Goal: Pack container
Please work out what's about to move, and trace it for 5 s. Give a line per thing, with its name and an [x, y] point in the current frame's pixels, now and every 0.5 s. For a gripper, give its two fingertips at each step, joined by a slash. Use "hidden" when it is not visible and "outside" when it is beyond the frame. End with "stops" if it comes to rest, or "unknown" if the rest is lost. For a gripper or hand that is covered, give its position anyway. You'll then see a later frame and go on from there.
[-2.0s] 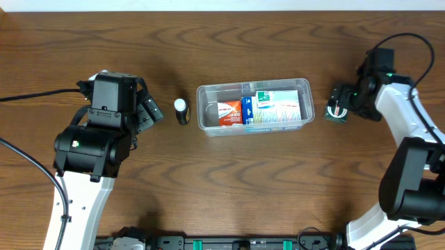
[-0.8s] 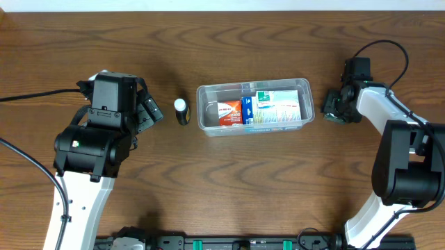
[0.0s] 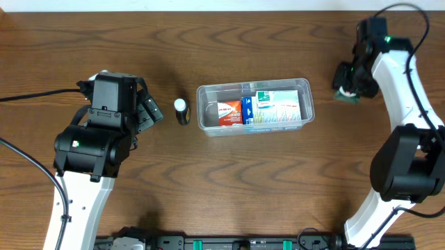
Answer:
small dark green box with white ring logo: [348, 92] hidden hidden [241, 106] [241, 105] [244, 105] stops
robot's right gripper: [337, 88]/[357, 93] [290, 69]/[312, 69] [226, 86]/[247, 82] [229, 105]/[249, 102] [231, 104]/[251, 101] [233, 106]/[252, 103] [240, 103]/[259, 102] [238, 103]/[260, 101] [239, 103]/[258, 102] [239, 102]/[257, 100] [238, 100]/[255, 99]

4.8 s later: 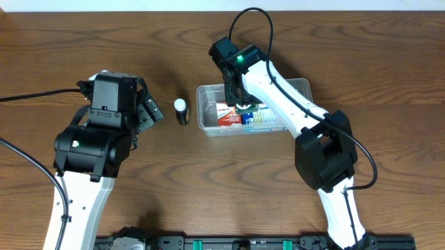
robot's left gripper: [109, 121]/[146, 102] [109, 121]/[146, 102] [109, 121]/[146, 102] [109, 121]/[146, 102] [105, 107]/[142, 86] [128, 112]/[147, 104] [140, 102]/[172, 99] [149, 89]/[180, 87] [163, 103]/[190, 102] [166, 102]/[190, 100] [168, 105]/[189, 104]
robot's right gripper: [238, 100]/[256, 99] [235, 100]/[256, 99] [241, 94]/[262, 92] [309, 66]/[348, 74] [331, 63]/[369, 76] stops

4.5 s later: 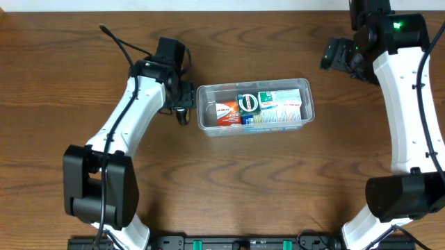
small dark bottle with white cap: [181, 112] [181, 112] [181, 112] [181, 112] [181, 112] [181, 112] [180, 112] [186, 105] [197, 95] [204, 94] [209, 99]
robot's left gripper: [166, 102]/[190, 100] [168, 105]/[189, 104] [169, 106]/[190, 105] [169, 106]/[190, 105] [170, 108]/[190, 107] [173, 107]/[187, 106] [174, 110]/[184, 109] [168, 88]/[179, 87] [189, 81]/[201, 80] [199, 85]/[210, 85] [202, 91]/[214, 90]

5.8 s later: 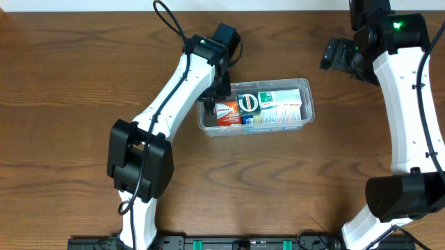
robot's left gripper: [204, 96]/[215, 95] [202, 104]/[216, 104] [200, 102]/[219, 101] [180, 70]/[206, 67] [100, 75]/[143, 58] stops
robot's right gripper: [331, 63]/[369, 76] [331, 63]/[369, 76] [331, 63]/[369, 76] [331, 63]/[369, 76] [331, 63]/[369, 76] [331, 63]/[369, 76] [328, 63]/[367, 75] [335, 20]/[387, 34] [368, 105]/[399, 121] [360, 123]/[388, 131] [339, 130]/[373, 134]

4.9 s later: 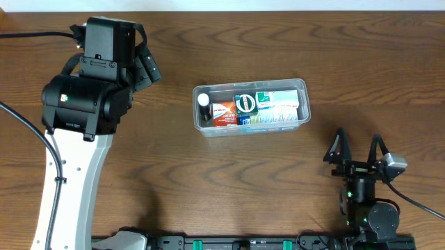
robot's left gripper: [97, 77]/[141, 60] [97, 77]/[141, 60] [97, 77]/[141, 60] [97, 77]/[141, 60] [97, 77]/[141, 60] [93, 95]/[136, 78] [96, 146]/[133, 128] [114, 142]/[145, 130] [118, 144]/[147, 135] [117, 146]/[150, 138] [119, 144]/[155, 140]
robot's right gripper: [341, 129]/[374, 134] [329, 137]/[363, 141] stops

